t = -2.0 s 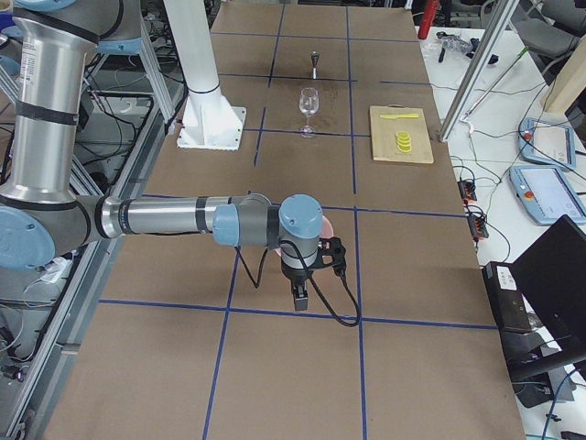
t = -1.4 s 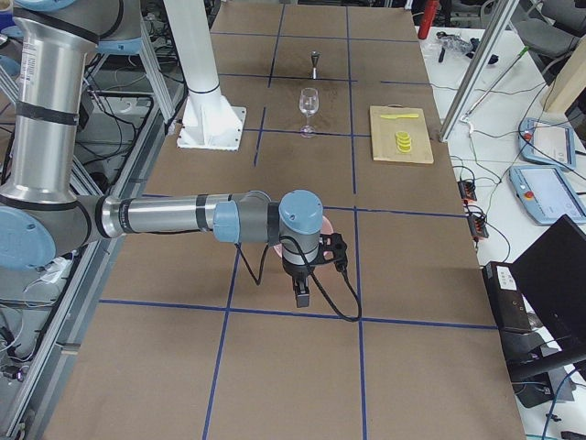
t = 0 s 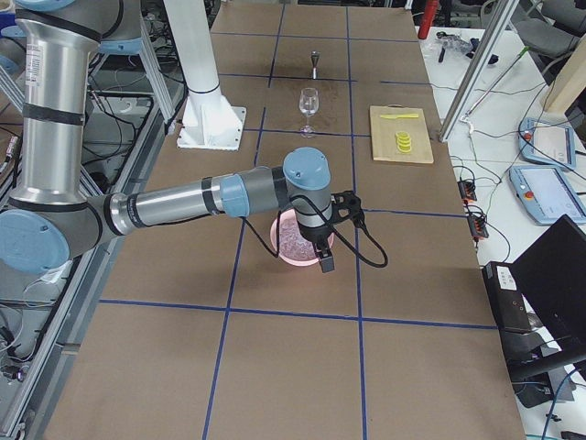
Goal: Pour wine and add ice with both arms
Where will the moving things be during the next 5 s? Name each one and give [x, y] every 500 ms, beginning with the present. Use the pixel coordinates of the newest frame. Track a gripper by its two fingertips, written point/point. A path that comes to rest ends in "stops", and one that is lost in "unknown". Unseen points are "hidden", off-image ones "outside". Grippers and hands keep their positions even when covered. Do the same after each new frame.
robot's left gripper: outside outside/[332, 5] [339, 22]/[332, 28] [330, 36]/[324, 44] [318, 50]/[314, 58] [314, 58]/[311, 67] [314, 65]/[311, 75] [315, 68]/[312, 76] stops

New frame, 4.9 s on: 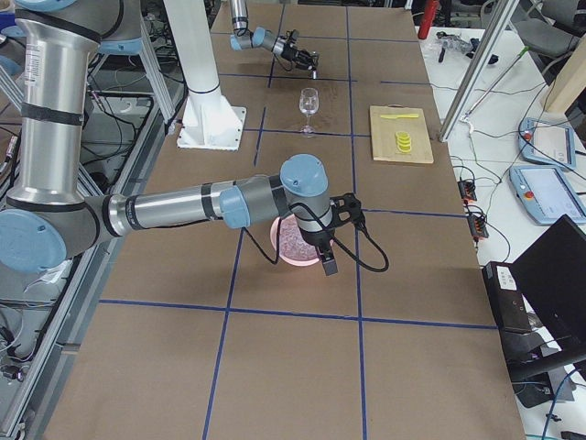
robot's left gripper: [315, 71]/[313, 76] [315, 72]/[314, 75] [315, 69]/[315, 71] [316, 64]/[314, 67] [319, 71]/[317, 74] [321, 77]/[319, 80] [322, 81]/[320, 84] [322, 82]/[320, 86] [322, 82]/[320, 87] [323, 79]/[322, 84] [325, 76]/[323, 81]

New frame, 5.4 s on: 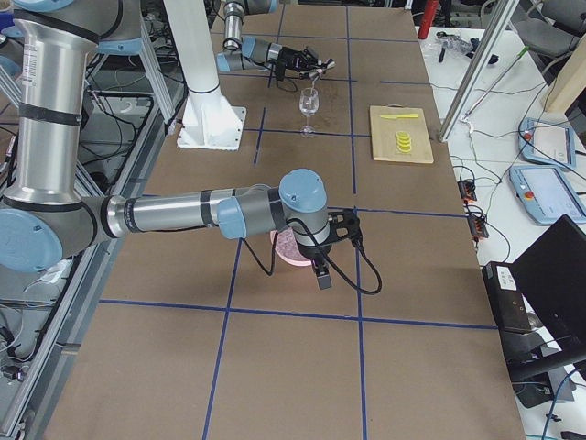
steel jigger: [321, 69] [319, 70] [320, 69] [321, 67] [321, 61] [321, 54] [321, 49] [321, 49] [321, 49] [318, 52] [314, 58]
robot's left gripper: [325, 73]/[323, 77] [322, 75]/[321, 79] [321, 74]/[320, 78] [326, 73]/[325, 77] [333, 72]/[331, 77] [327, 65]/[324, 68] [321, 56]/[319, 59] [323, 53]/[321, 55] [321, 57]/[320, 59] [314, 65]/[313, 67] [311, 71]/[310, 73]
robot's right gripper: [316, 254]/[325, 284] [315, 258]/[322, 289] [315, 259]/[322, 290] [315, 259]/[322, 290] [314, 260]/[320, 291] [313, 262]/[319, 293] [312, 265]/[317, 297] stops

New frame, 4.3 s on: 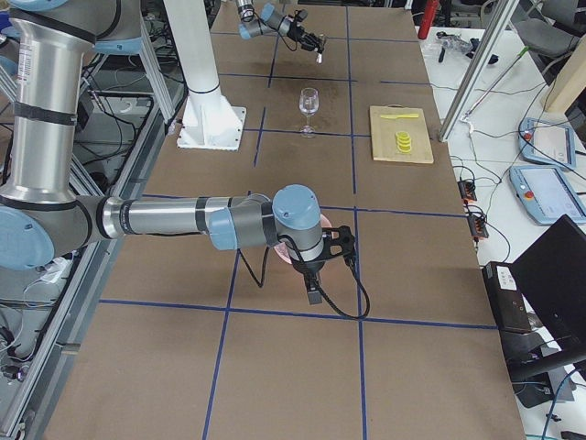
steel jigger: [320, 49] [316, 56] [311, 62] stops
robot's left gripper: [316, 61]/[315, 63] [312, 69]/[311, 71] [310, 72]/[309, 74] [310, 73]/[308, 75] [310, 73]/[308, 75] [310, 72]/[307, 76] [310, 66]/[305, 75] [313, 58]/[308, 67] [316, 49]/[310, 58] [334, 37]/[326, 48] [359, 19]/[351, 32]

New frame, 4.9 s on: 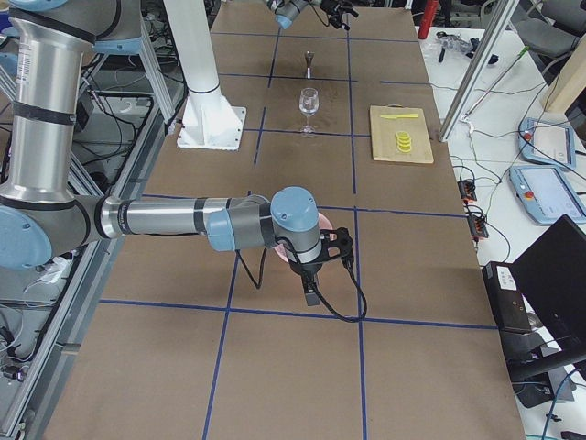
robot's left gripper: [353, 25]/[345, 37] outside/[362, 12] outside outside outside outside outside stops
robot's right gripper: [310, 268]/[314, 300] [309, 269]/[313, 301] [308, 270]/[312, 302] [307, 271]/[311, 303] [307, 270]/[311, 303] [310, 263]/[316, 295] [316, 233]/[321, 262] [318, 219]/[318, 244] [313, 224]/[311, 240] [303, 232]/[301, 247] [301, 233]/[300, 247]

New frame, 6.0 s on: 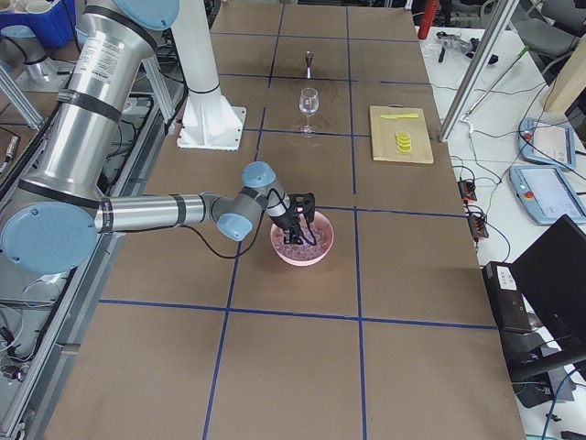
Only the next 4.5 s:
clear ice cube: [297, 243] [303, 219] [307, 186] [310, 145] [312, 105] [311, 92] [308, 90] [308, 92] [308, 100] [309, 107]
robot's right gripper: [302, 236]/[301, 243] [303, 221]/[303, 228] [316, 177]/[318, 183] [323, 127]/[325, 133] [315, 94]/[316, 99] [309, 86]/[309, 90] [307, 87]/[308, 91] [306, 83]/[308, 93] [306, 83]/[309, 96] [322, 109]/[329, 124]

